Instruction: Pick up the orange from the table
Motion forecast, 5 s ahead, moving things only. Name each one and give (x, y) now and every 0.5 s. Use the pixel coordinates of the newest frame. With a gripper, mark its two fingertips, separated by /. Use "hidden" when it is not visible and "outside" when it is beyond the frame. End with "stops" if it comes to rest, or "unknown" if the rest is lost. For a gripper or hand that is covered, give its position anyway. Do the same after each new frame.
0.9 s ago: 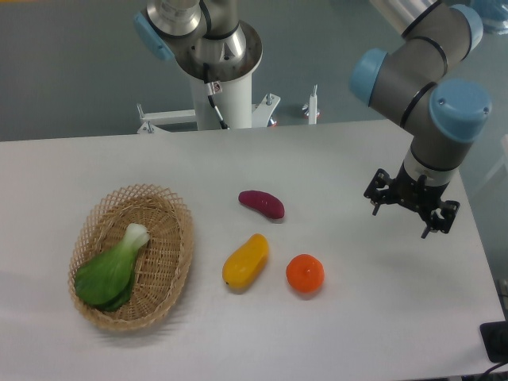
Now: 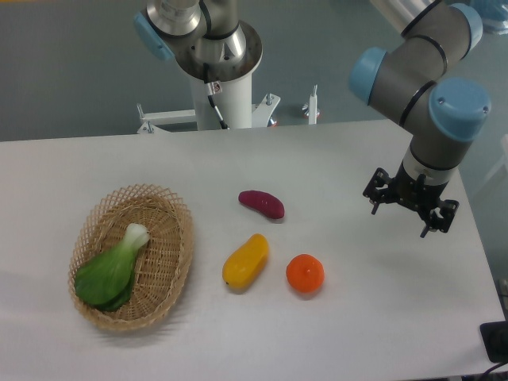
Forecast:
orange: (305, 273) (305, 273) (305, 273) (305, 273) (305, 273) (305, 273) (305, 273) (305, 273) (308, 274) (312, 274) (316, 275)
gripper: (421, 233)/(376, 212) (413, 237)/(368, 217) (388, 248)/(342, 235) (359, 255)/(314, 241) (345, 268)/(302, 254) (336, 274)/(294, 262) (328, 275)/(287, 263) (325, 276)/(283, 265) (325, 279)/(283, 270) (320, 279)/(289, 273) (330, 280)/(297, 273)

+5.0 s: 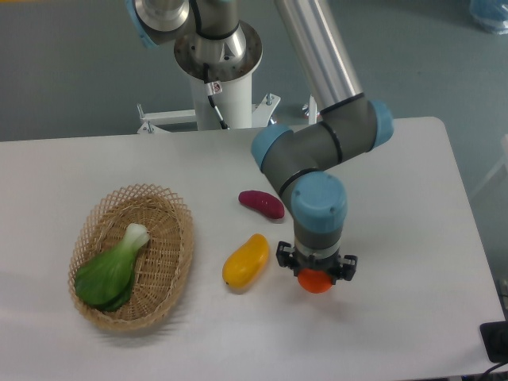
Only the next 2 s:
orange: (316, 275) (336, 262) (357, 250) (377, 238) (383, 237)
gripper: (330, 280)/(297, 273) (357, 272)/(322, 263) (383, 248)/(347, 236) (395, 245)/(360, 232) (403, 243)/(367, 229)

